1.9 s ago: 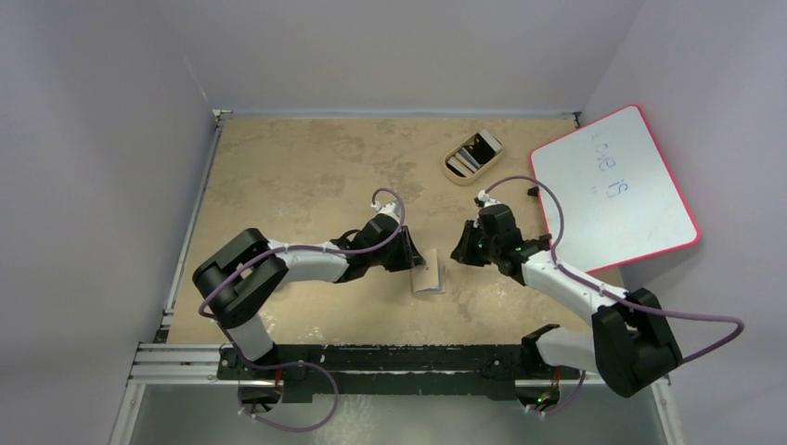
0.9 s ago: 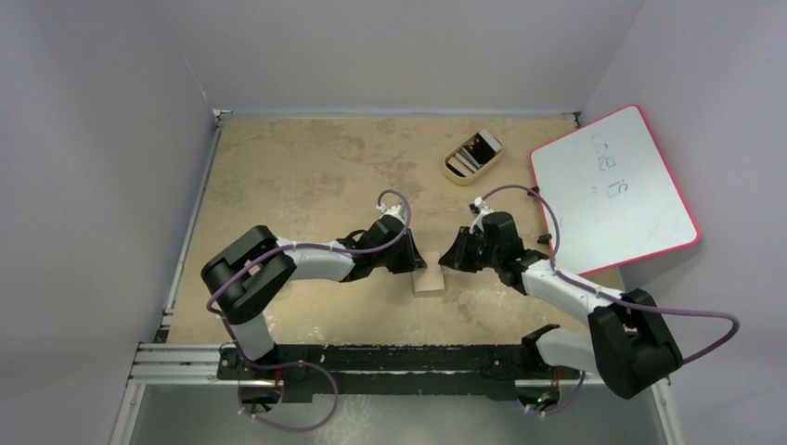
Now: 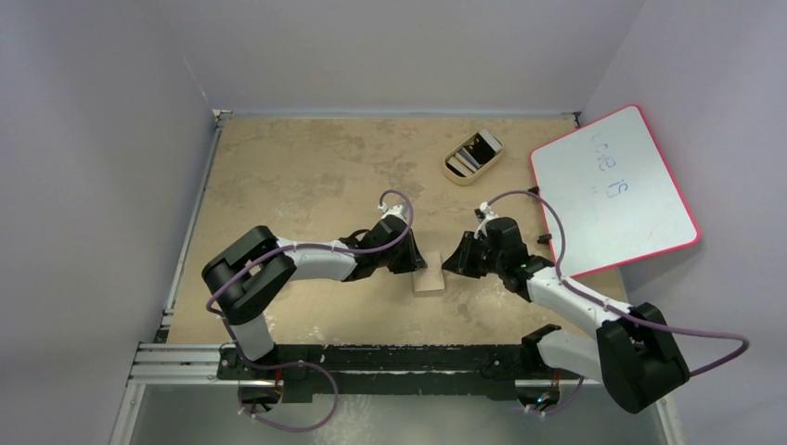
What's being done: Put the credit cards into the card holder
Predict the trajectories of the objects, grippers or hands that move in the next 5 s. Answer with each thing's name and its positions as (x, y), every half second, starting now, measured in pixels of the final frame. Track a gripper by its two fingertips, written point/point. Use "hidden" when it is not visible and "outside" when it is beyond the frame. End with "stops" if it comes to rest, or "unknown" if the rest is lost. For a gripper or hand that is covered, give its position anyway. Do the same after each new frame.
robot's right gripper: (443, 265)/(446, 265) (438, 266)/(440, 266) (436, 267)/(438, 267) (437, 268)/(439, 268) (437, 270)/(438, 271) (435, 269)/(436, 269) (434, 266)/(434, 266) (433, 266)/(434, 266) stops

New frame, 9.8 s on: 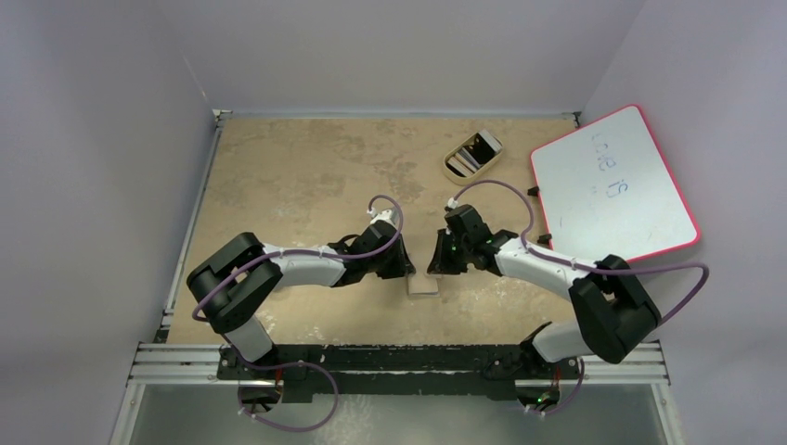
robot's right gripper: (429, 270)/(430, 270) (428, 271)/(429, 271) (425, 271)/(426, 271) (424, 271)/(425, 271) (422, 272)/(423, 272) (424, 268)/(424, 268) (422, 266)/(422, 266) (420, 256)/(422, 256) (426, 273)/(428, 273) stops

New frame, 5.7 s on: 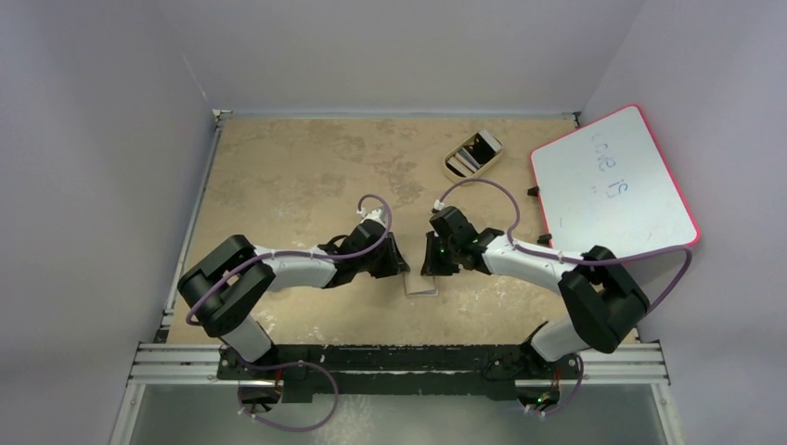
robot's right gripper: (423, 273)/(425, 273) (421, 273)/(423, 273) (421, 272)/(422, 272) (421, 271)/(422, 271) (422, 266)/(425, 266) (427, 274)/(430, 274) (422, 272)/(426, 272) (426, 271)/(430, 271) (439, 267)/(447, 269) (433, 271)/(438, 272) (434, 272)/(439, 273)

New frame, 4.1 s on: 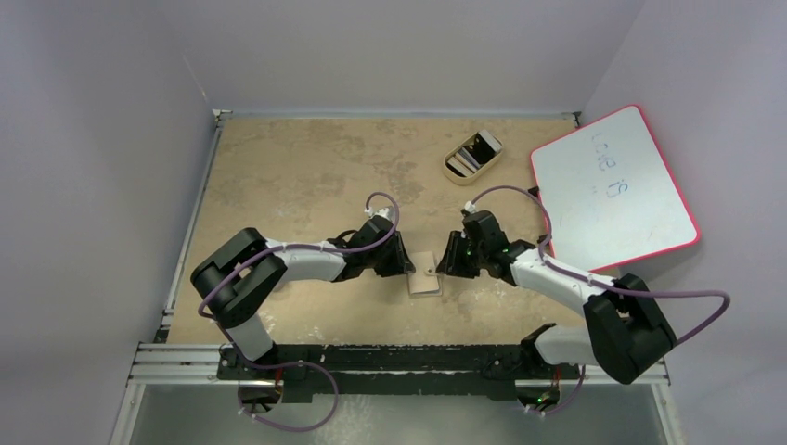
robot's right gripper: (438, 270)/(445, 271) (432, 271)/(438, 272) (434, 272)/(439, 272) (432, 266)/(436, 267) (429, 266)/(432, 266) (431, 268)/(434, 268) (433, 271)/(437, 272) (431, 270)/(435, 270) (432, 269)/(435, 270) (429, 266)/(432, 267) (424, 269)/(426, 269)

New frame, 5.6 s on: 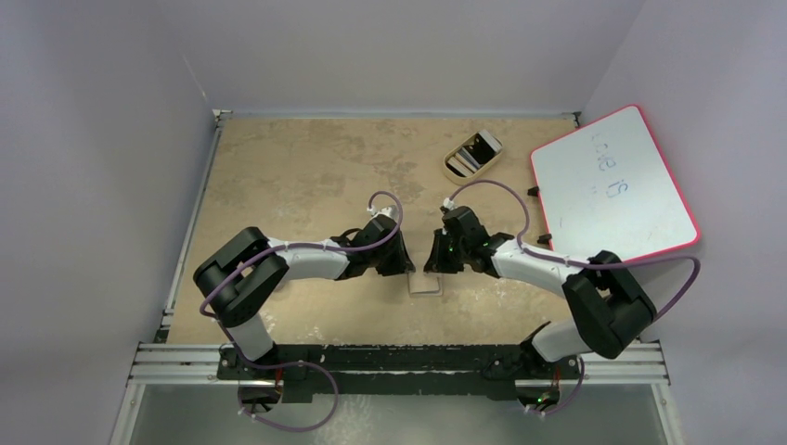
robot's left gripper: (410, 270)/(415, 269) (410, 270)/(415, 269) (412, 270)/(416, 269) (411, 270)/(417, 268) (412, 270)/(417, 269) (412, 270)/(417, 269) (412, 270)/(417, 269) (413, 270)/(417, 269) (413, 270)/(417, 270) (409, 263)/(415, 262) (418, 258)/(425, 256)
robot's right gripper: (425, 269)/(426, 269) (425, 270)/(425, 270) (422, 273)/(422, 273) (430, 265)/(432, 265) (434, 272)/(437, 272) (431, 271)/(432, 271) (431, 270)/(431, 270) (430, 270)/(430, 270) (428, 272)/(428, 272) (428, 266)/(431, 265) (438, 263)/(444, 264)

